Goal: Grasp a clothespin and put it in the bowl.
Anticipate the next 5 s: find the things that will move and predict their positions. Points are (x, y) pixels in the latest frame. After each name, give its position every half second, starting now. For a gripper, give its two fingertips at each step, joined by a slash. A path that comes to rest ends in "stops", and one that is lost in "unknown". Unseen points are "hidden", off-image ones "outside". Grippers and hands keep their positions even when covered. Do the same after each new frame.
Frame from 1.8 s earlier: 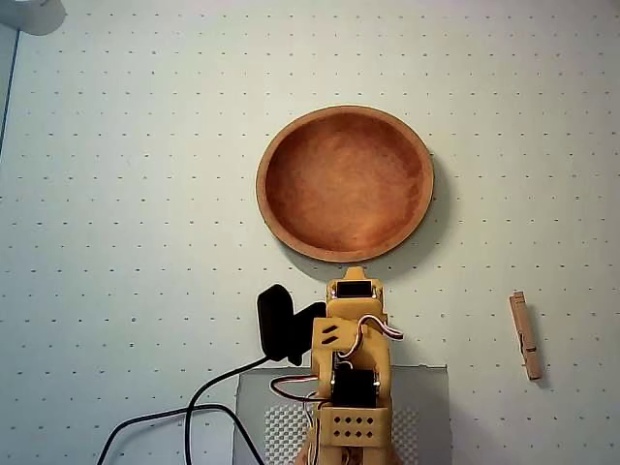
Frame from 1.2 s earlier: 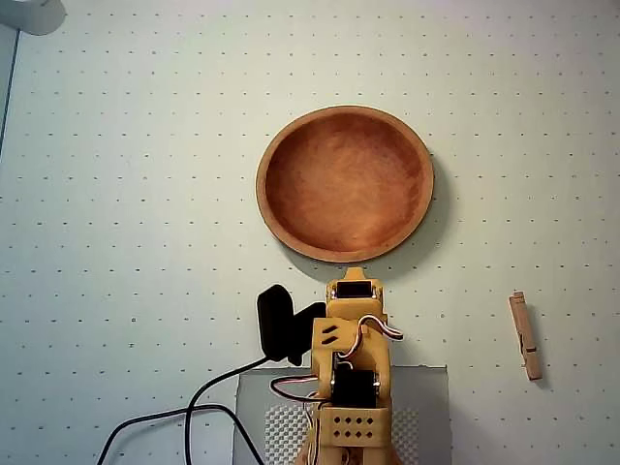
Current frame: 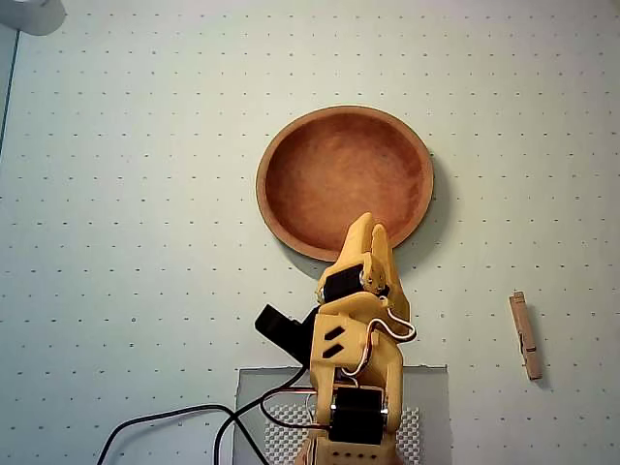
gripper: (377, 216)/(370, 208) (409, 259)/(384, 236) (464, 292)/(437, 265) (520, 362)/(497, 330) (529, 408)/(511, 374) (532, 381)/(510, 351) (563, 320)/(538, 295) (578, 319)/(553, 295) (583, 323)/(548, 316) (575, 310)/(540, 312) (530, 317)/(497, 320)

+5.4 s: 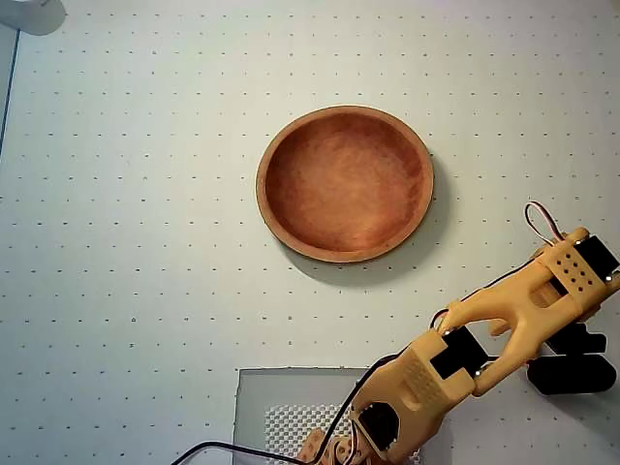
wooden clothespin: (525, 335) (525, 335) (525, 335) (525, 335) (525, 335) (529, 335) (540, 336) (549, 334) (557, 333) (564, 331) hidden
gripper: (532, 325)/(500, 324) (554, 318)/(521, 315) (558, 322)/(526, 317) (547, 329)/(516, 325) (547, 329)/(516, 327) (562, 319)/(530, 318) (572, 316)/(540, 315) (576, 323)/(545, 321) (578, 326)/(566, 325) (590, 320)/(577, 319) (542, 233)/(527, 237)

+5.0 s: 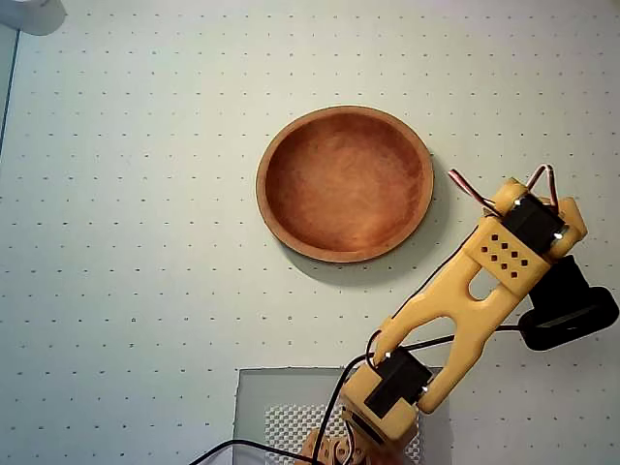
wooden clothespin: hidden (389, 219) hidden hidden hidden hidden hidden hidden hidden (348, 196) (347, 195)
gripper: (542, 233)/(527, 237) (394, 200)/(380, 205) (350, 226)/(336, 229) (358, 238)/(344, 239) (379, 203)/(365, 202) (364, 195)/(351, 195) (359, 186)/(347, 186) (359, 170)/(346, 170) (358, 174)/(346, 174) (358, 178)/(344, 179) (358, 179)/(337, 179)

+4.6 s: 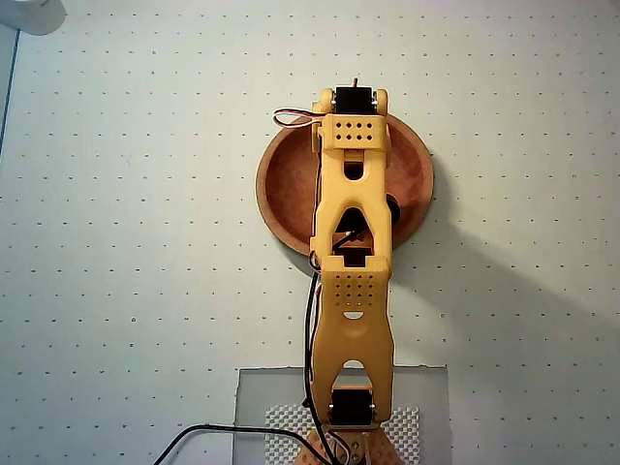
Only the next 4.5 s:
gripper: (358, 178)/(341, 179) (358, 175)/(337, 175) (361, 152)/(339, 153) (364, 148)/(364, 148) (347, 175)/(347, 175) (347, 219)/(347, 219) (339, 230)/(339, 230) (336, 246)/(336, 246) (351, 273)/(351, 273) (350, 283)/(350, 283)

